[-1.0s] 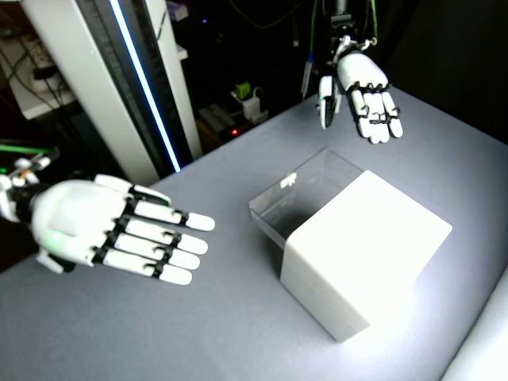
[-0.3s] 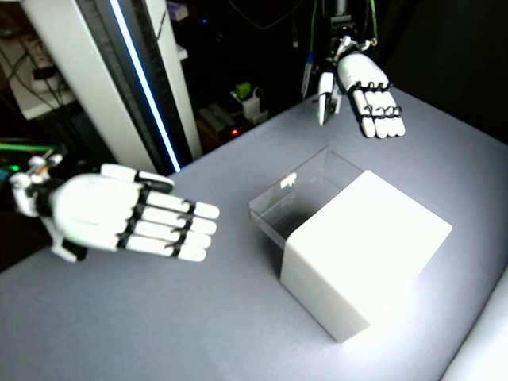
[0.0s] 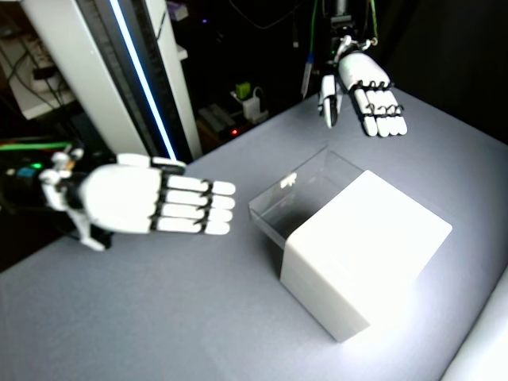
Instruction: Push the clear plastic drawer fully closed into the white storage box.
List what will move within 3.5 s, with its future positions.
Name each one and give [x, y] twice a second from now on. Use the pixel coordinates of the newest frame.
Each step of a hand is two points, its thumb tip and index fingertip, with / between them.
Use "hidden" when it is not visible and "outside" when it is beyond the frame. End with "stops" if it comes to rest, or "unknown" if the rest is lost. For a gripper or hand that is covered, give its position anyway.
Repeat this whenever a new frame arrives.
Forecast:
clear plastic drawer: [322, 217] [322, 217] [322, 217] [328, 221] [342, 231] [362, 248] stops
left robot hand: [185, 166]/[234, 189] [214, 153]/[266, 167] [227, 144]/[282, 151] [235, 147]/[290, 156] [244, 153]/[300, 161] [255, 167]/[313, 178] [235, 162]/[291, 174] [214, 157]/[268, 171]
right robot hand: [330, 126]/[373, 134] [339, 127]/[378, 131] [341, 126]/[381, 129] [342, 125]/[383, 128] [343, 125]/[383, 128] [344, 124]/[384, 127] [344, 123]/[385, 124] [344, 121]/[386, 121]

